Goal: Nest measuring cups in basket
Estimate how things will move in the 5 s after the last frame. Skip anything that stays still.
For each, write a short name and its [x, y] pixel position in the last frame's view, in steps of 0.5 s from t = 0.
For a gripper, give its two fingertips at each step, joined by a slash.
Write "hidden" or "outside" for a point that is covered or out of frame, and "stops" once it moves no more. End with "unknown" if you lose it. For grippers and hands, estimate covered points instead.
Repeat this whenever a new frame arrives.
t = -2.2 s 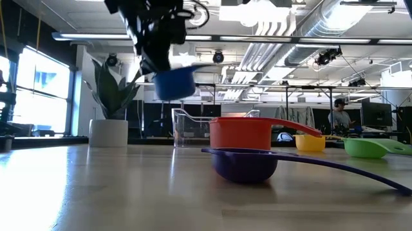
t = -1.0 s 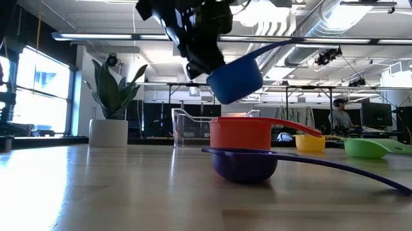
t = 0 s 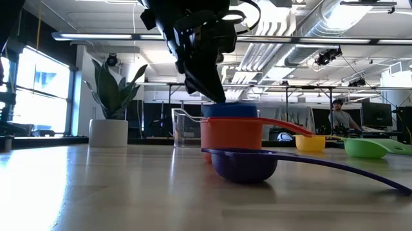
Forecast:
blue measuring cup: [232, 119] [239, 131] stops
yellow measuring cup: [313, 142] [313, 142] [313, 142] [313, 142] [313, 142] [313, 142] [313, 142] [313, 142] [313, 142] [309, 140] [302, 125]
robot's left gripper: [222, 105]/[222, 103] [219, 102]/[220, 100] [204, 79]/[204, 77] [197, 54]/[198, 51] [187, 52]/[188, 50] [184, 55]/[185, 54] stops
robot's right gripper: outside/[249, 0] outside outside [286, 29]/[291, 30] [294, 68]/[299, 70] [302, 102]/[304, 103] [310, 121]/[308, 121] [316, 132]/[314, 130] [305, 135]/[304, 134] [306, 141]/[306, 141] [298, 127]/[298, 127]

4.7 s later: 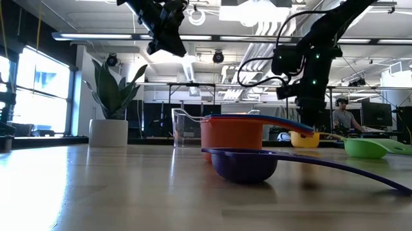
yellow measuring cup: [308, 139] [298, 117] [285, 96] [266, 88] [244, 85] [247, 102] [245, 112] [242, 125] stops
robot's left gripper: [184, 56]/[186, 54] [175, 60]/[177, 58] [156, 63]/[157, 61] [152, 43]/[153, 40] [150, 37]/[150, 34] [149, 37]/[149, 34] [145, 38]/[145, 35] stops
robot's right gripper: [302, 137]/[302, 137] [292, 115]/[292, 115] [274, 87]/[274, 87] [246, 76]/[246, 76] [229, 75]/[229, 75] [231, 94]/[231, 94] [230, 95]/[231, 97] [228, 85]/[230, 88] [262, 65]/[264, 67] [310, 81]/[312, 82] [341, 97]/[347, 98]

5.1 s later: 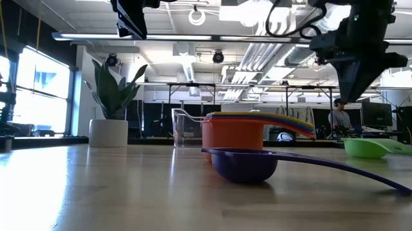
green measuring cup: [372, 148] [372, 148] [372, 148] [374, 147] [366, 143] [328, 114] [284, 76] [264, 67] [245, 58] [244, 67] [247, 81]
robot's right gripper: [345, 102]/[350, 103] [345, 122]/[352, 123] [343, 134]/[352, 133] [350, 146]/[357, 145] [356, 146]/[356, 146] [306, 109]/[306, 109] [265, 62]/[265, 62] [248, 34]/[248, 34] [225, 37]/[225, 37] [224, 52]/[224, 52] [228, 75]/[228, 75]

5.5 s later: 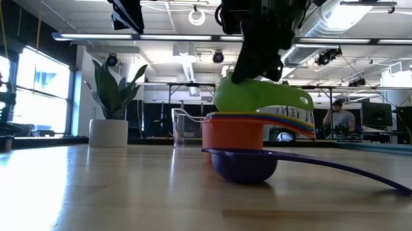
green measuring cup: [251, 95] [244, 121] stops
robot's right gripper: [235, 85]/[235, 85] [236, 83]/[237, 87] [261, 66]/[261, 74] [253, 82]/[256, 91] [259, 99]/[262, 106] [267, 109]/[270, 114] [270, 110]/[273, 115] [269, 69]/[272, 75] [346, 78]/[351, 82] outside outside

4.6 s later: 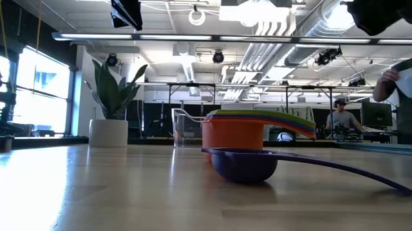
teal measuring cup: hidden hidden hidden hidden hidden [377, 104] [292, 73] [259, 69] [245, 74] [242, 83] [248, 93]
robot's right gripper: outside outside outside outside outside [397, 105]/[397, 105] [277, 68]/[277, 68] [218, 28]/[218, 28] [219, 51]/[219, 51] [234, 83]/[234, 83] [236, 88]/[236, 88]

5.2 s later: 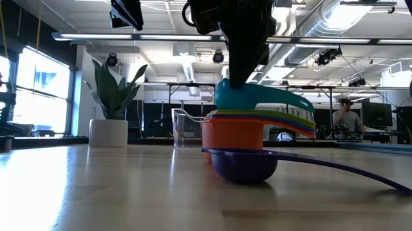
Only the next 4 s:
teal measuring cup: [250, 97] [249, 105] [248, 112] [247, 117] stops
robot's left gripper: [141, 30]/[142, 27] [141, 30]/[142, 27] [139, 26]/[139, 22] [112, 8]/[111, 3] outside outside stops
robot's right gripper: [235, 89]/[236, 90] [237, 88]/[238, 90] [260, 80]/[261, 83] [242, 26]/[244, 41] [238, 18]/[234, 43] [236, 115]/[230, 119] [260, 153]/[251, 151] [258, 167]/[250, 162] [259, 179]/[254, 176]

